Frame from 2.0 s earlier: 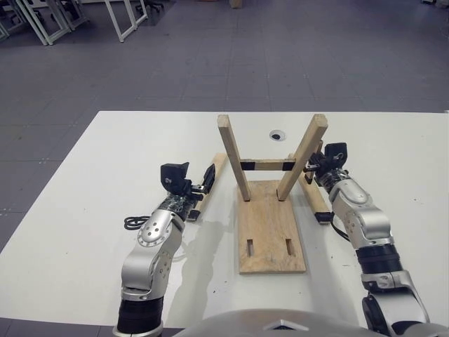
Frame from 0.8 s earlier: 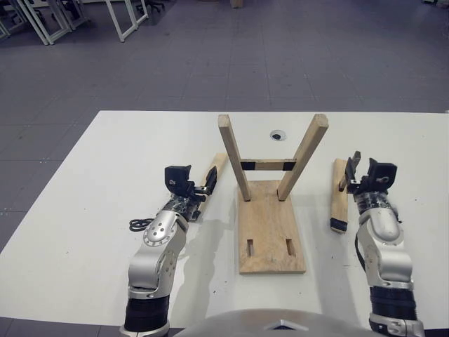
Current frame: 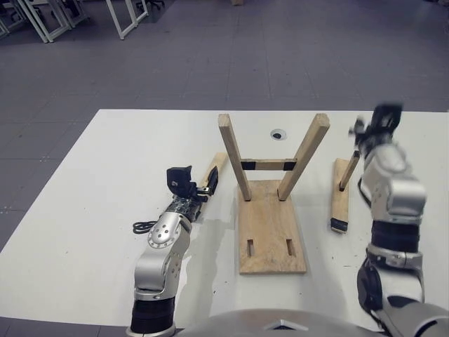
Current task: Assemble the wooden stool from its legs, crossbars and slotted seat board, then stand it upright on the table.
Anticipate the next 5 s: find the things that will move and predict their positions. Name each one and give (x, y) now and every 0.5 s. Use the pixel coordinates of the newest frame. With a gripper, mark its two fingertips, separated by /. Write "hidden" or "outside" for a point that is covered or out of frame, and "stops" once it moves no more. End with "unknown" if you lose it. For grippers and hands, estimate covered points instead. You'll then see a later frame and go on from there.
wooden leg with crossbar: (342, 190) (342, 190) (342, 190) (359, 127) (324, 122) (254, 157) (226, 178) (226, 190) (226, 203) (230, 213) (235, 218)
left gripper: (216, 166)/(213, 175) (215, 168)/(211, 177) (214, 170)/(210, 178) (223, 178)/(211, 174) (232, 180)/(218, 172) (240, 177)/(228, 172) (243, 185)/(234, 178) (244, 201)/(237, 189) (245, 216)/(241, 200) (248, 227)/(246, 207) (251, 232)/(250, 211)
right gripper: (359, 117)/(382, 114) (391, 99)/(427, 103) (324, 215)/(338, 220) (345, 157)/(362, 162) (323, 161)/(339, 159) (274, 205)/(285, 193) (265, 233)/(272, 214) (282, 250)/(287, 227) (300, 267)/(303, 239) (303, 269)/(307, 240) (295, 256)/(301, 229)

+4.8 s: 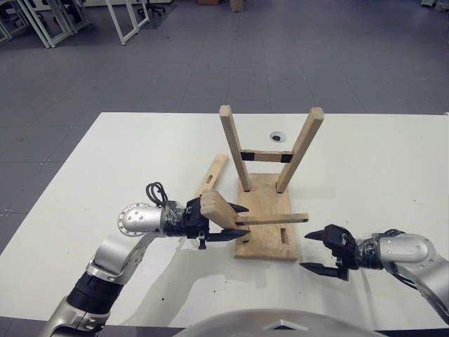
wooden leg with slot: (208, 185) (208, 185) (208, 185) (207, 185) (206, 185) (195, 182) (220, 92) (279, 80) (315, 121) (335, 175) (348, 219)
left gripper: (250, 232)/(249, 210) (252, 233)/(253, 211) (233, 246)/(236, 222) (215, 239)/(216, 224) (206, 214)/(201, 216) (195, 198)/(184, 203) (197, 145)/(183, 144) (228, 145)/(216, 139) (234, 153)/(225, 145) (220, 153)/(214, 145) (209, 154)/(206, 147)
right gripper: (299, 264)/(304, 237) (289, 243)/(295, 219) (282, 235)/(289, 211) (285, 221)/(296, 200) (294, 197)/(312, 181) (295, 180)/(316, 167) (286, 121)/(287, 122) (263, 99)/(257, 108) (269, 132)/(264, 134) (296, 189)/(291, 179) (314, 236)/(311, 215)

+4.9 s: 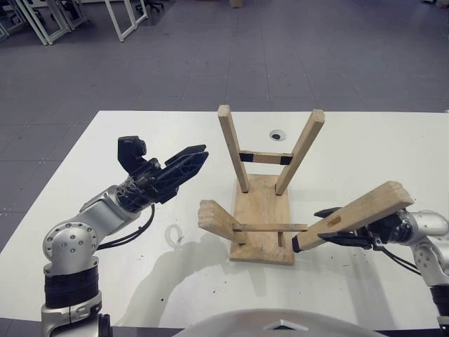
wooden seat board with two legs attached: (265, 196) (264, 195) (263, 194) (257, 192) (261, 182) (265, 176) (269, 169) (274, 163) (269, 162) stops
wooden leg with crossbar: (232, 225) (224, 220) (221, 218) (222, 216) (226, 201) (228, 189) (229, 177) (231, 165) stops
wooden leg with slot: (351, 218) (339, 226) (330, 227) (313, 226) (309, 207) (307, 198) (305, 188) (303, 179) (295, 178) stops
left gripper: (208, 152)/(206, 145) (212, 159)/(207, 152) (216, 164)/(208, 156) (215, 157)/(203, 150) (183, 114)/(167, 110) (218, 136)/(201, 130) (252, 159)/(236, 150) (287, 181)/(270, 170) (277, 131)/(253, 122) (242, 110)/(217, 104) (201, 135)/(183, 132)
right gripper: (317, 235)/(314, 214) (303, 241)/(301, 219) (293, 243)/(293, 219) (278, 239)/(279, 217) (278, 223)/(283, 201) (278, 213)/(284, 192) (279, 204)/(285, 184) (279, 194)/(286, 176) (271, 192)/(277, 175) (267, 191)/(273, 175) (271, 195)/(277, 176)

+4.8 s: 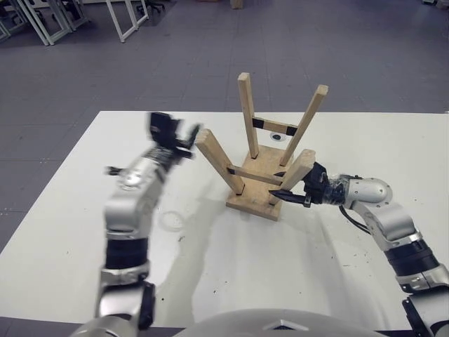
wooden seat board with two legs attached: (267, 161) (268, 163) (268, 164) (267, 166) (265, 167) (267, 167) (267, 167) (273, 199) (273, 213) (264, 210) (258, 207)
wooden leg with crossbar: (229, 167) (231, 167) (232, 167) (225, 159) (209, 141) (209, 133) (209, 133) (217, 158) (223, 173) (227, 181) (228, 186)
wooden leg with slot: (292, 177) (294, 177) (296, 177) (277, 177) (234, 175) (224, 172) (224, 172) (213, 189) (210, 177) (217, 162) (219, 160)
left gripper: (199, 124)/(180, 121) (205, 152)/(186, 148) (211, 179)/(192, 176) (202, 193)/(182, 190) (184, 190)/(165, 186) (213, 194)/(201, 180) (229, 172)/(217, 162) (215, 186)/(204, 173) (212, 182)/(202, 174) (199, 159)/(193, 162) (193, 167)/(189, 168)
right gripper: (268, 191)/(274, 174) (276, 200)/(282, 180) (284, 209)/(290, 185) (274, 214)/(280, 189) (258, 212)/(266, 189) (309, 192)/(319, 173) (296, 154)/(304, 133) (302, 180)/(301, 168) (293, 169)/(289, 172) (303, 145)/(302, 156) (308, 160)/(309, 166)

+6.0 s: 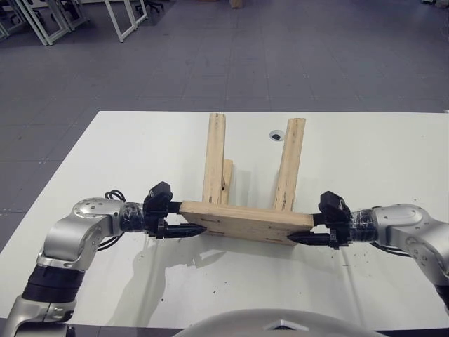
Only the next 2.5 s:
wooden seat board with two legs attached: (259, 205) (260, 203) (251, 194) (250, 160) stops
wooden leg with crossbar: (224, 189) (221, 191) hidden (211, 158) stops
wooden leg with slot: (214, 162) (210, 159) hidden (196, 199) stops
left gripper: (207, 229)/(200, 210) (205, 223)/(199, 209) (204, 183)/(196, 186) (205, 128)/(194, 143) (192, 141)/(182, 151) (178, 154)/(169, 158)
right gripper: (287, 237)/(293, 220) (292, 224)/(297, 209) (316, 171)/(319, 178) (293, 128)/(300, 151) (304, 143)/(314, 152) (316, 157)/(328, 154)

